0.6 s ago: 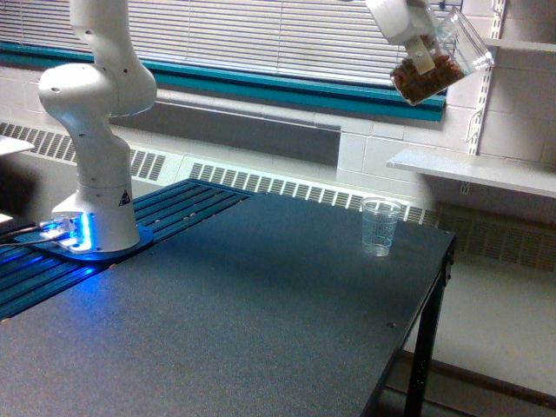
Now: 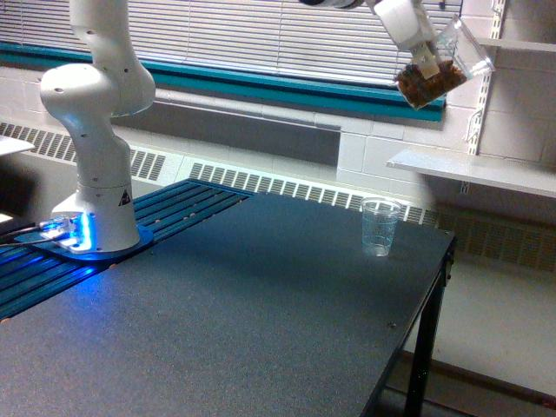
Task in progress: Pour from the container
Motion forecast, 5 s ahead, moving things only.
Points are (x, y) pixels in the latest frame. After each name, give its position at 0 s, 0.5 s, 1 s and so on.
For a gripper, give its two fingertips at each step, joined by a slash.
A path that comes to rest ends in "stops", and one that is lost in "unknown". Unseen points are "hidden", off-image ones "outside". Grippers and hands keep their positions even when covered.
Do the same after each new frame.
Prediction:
clear container of brown beans: (444, 63) (426, 87) (408, 110) (390, 131) (380, 146) (371, 158) (366, 166) (363, 171) stops
gripper: (437, 78)/(437, 78) (420, 104)/(420, 104) (401, 122)/(401, 121) (384, 141)/(382, 140) (374, 154)/(372, 153) (366, 164)/(364, 163) (358, 171)/(356, 170) (358, 174)/(356, 174) (357, 180)/(354, 180) (358, 180)/(356, 180) (361, 177)/(358, 177)

